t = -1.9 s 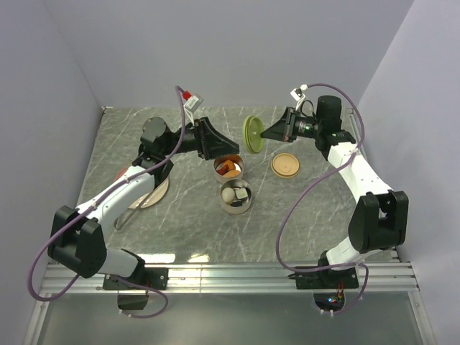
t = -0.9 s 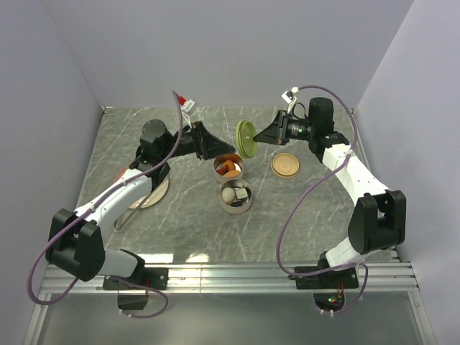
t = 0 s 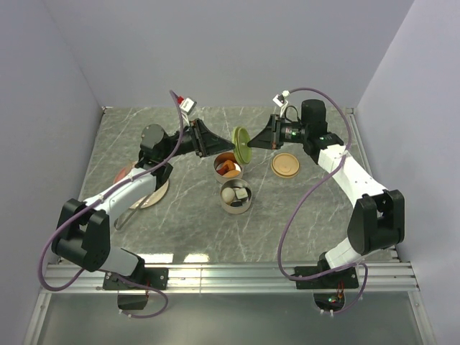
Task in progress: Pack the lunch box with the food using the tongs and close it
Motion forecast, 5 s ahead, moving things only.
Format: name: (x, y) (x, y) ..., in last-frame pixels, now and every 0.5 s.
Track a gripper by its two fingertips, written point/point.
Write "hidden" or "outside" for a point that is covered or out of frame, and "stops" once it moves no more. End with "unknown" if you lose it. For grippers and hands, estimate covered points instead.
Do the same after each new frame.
green round lid: (241, 145) (241, 146) (240, 145) (238, 143) (231, 146) (226, 159) (227, 161) stops
robot's left gripper: (234, 145)/(234, 145) (234, 146)/(234, 146) (234, 148)/(234, 148) (235, 142)/(235, 142) (236, 152)/(236, 152) (233, 166)/(233, 166) (233, 174)/(233, 175) (234, 159)/(240, 168) (229, 151)/(236, 158) (228, 163)/(235, 170) (230, 163)/(238, 171)
robot's right gripper: (248, 144)/(248, 144) (247, 144)/(247, 144) (246, 145)/(248, 145) (248, 143)/(256, 143) (273, 136)/(285, 140) (278, 136)/(289, 139) (278, 138)/(290, 142) (278, 141)/(290, 144) (278, 142)/(291, 146) stops

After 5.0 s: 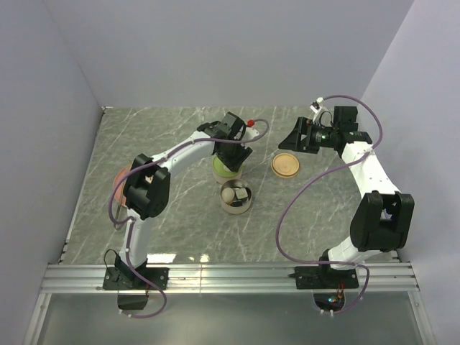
tan round lid: (285, 165) (285, 165) (285, 165) (285, 165) (285, 165) (286, 166) (284, 148) (270, 134) (246, 137) (235, 142) (231, 147)
robot's left gripper: (230, 163)/(238, 171) (231, 135)/(242, 150) (220, 135)/(234, 149) (217, 141)/(231, 152) (218, 141)/(232, 152) (207, 136)/(223, 146) (191, 125)/(206, 136) (208, 135)/(210, 140) (216, 136)/(214, 140) (221, 142)/(218, 143) (223, 145)/(220, 145)
robot's right gripper: (279, 146)/(292, 148) (297, 143)/(309, 142) (300, 157)/(308, 156) (299, 162)/(306, 161) (294, 164)/(301, 163) (297, 163)/(298, 163) (299, 152)/(299, 152) (278, 121)/(278, 121) (249, 131)/(249, 131) (243, 136)/(243, 136) (239, 140)/(239, 140)

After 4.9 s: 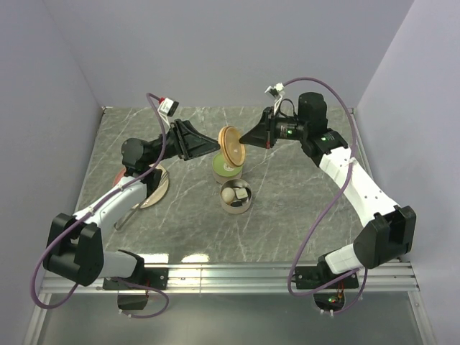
tan round lid: (231, 147) (231, 149) (233, 148) (234, 153) (238, 160) (240, 167) hidden (236, 190) (236, 190) hidden (236, 190)
robot's left gripper: (223, 144)/(220, 145) (223, 145)/(221, 146) (223, 146)/(223, 146) (225, 151)/(225, 151) (227, 157)/(227, 157) (240, 184)/(240, 184) (235, 197)/(235, 197) (237, 203)/(237, 203) (237, 204)/(237, 204) (239, 197)/(240, 206) (203, 136)/(219, 154)
robot's right gripper: (240, 139)/(240, 139) (238, 142)/(238, 142) (240, 139)/(240, 139) (238, 146)/(245, 139) (262, 145)/(273, 139) (283, 138)/(294, 137) (288, 133)/(300, 133) (288, 134)/(300, 134) (289, 135)/(300, 134) (288, 136)/(300, 136) (264, 157)/(276, 149)

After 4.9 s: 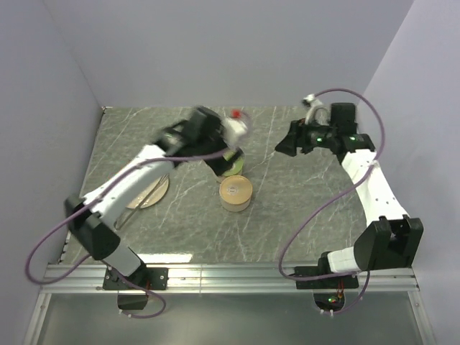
tan round lid: (236, 190) (236, 190) (236, 190) (236, 190) (236, 190) (236, 190) (236, 190) (236, 190) (236, 190) (243, 185) (256, 177)
round metal container with sushi and bun: (236, 195) (236, 195) (236, 195) (236, 195) (236, 195) (236, 195) (236, 195) (236, 195) (236, 195) (243, 190) (256, 182)
robot's left gripper: (219, 149)/(232, 168) (177, 141)/(191, 146) (175, 142)/(188, 147) (174, 142)/(187, 147) (175, 142)/(187, 147) (175, 142)/(187, 147) (175, 142)/(187, 147) (172, 145)/(185, 149) (182, 182)/(192, 194) (212, 197)/(218, 210) (241, 176)/(250, 186)
robot's right gripper: (275, 148)/(287, 143) (246, 185)/(254, 173) (240, 195)/(246, 182) (234, 192)/(240, 179) (240, 192)/(246, 179) (244, 197)/(248, 189) (240, 196)/(243, 188) (239, 193)/(247, 179) (247, 184)/(258, 170) (285, 173)/(302, 172) (291, 174)/(305, 177)

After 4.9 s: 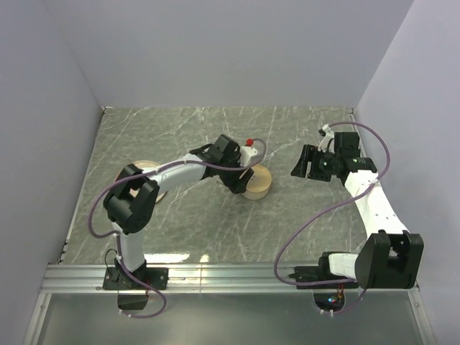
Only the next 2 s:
tan round lid: (256, 178) (257, 174) (257, 169) (257, 163) (258, 162)
round metal container with sushi and bun: (256, 183) (256, 179) (257, 174) (257, 168) (257, 167)
robot's left gripper: (236, 180)/(245, 191) (243, 170)/(254, 183) (186, 136)/(203, 141) (166, 147)/(185, 148) (154, 142)/(175, 146)
robot's right gripper: (292, 173)/(307, 176) (278, 192)/(289, 191) (266, 186)/(277, 185) (265, 172)/(278, 170) (279, 152)/(300, 147)

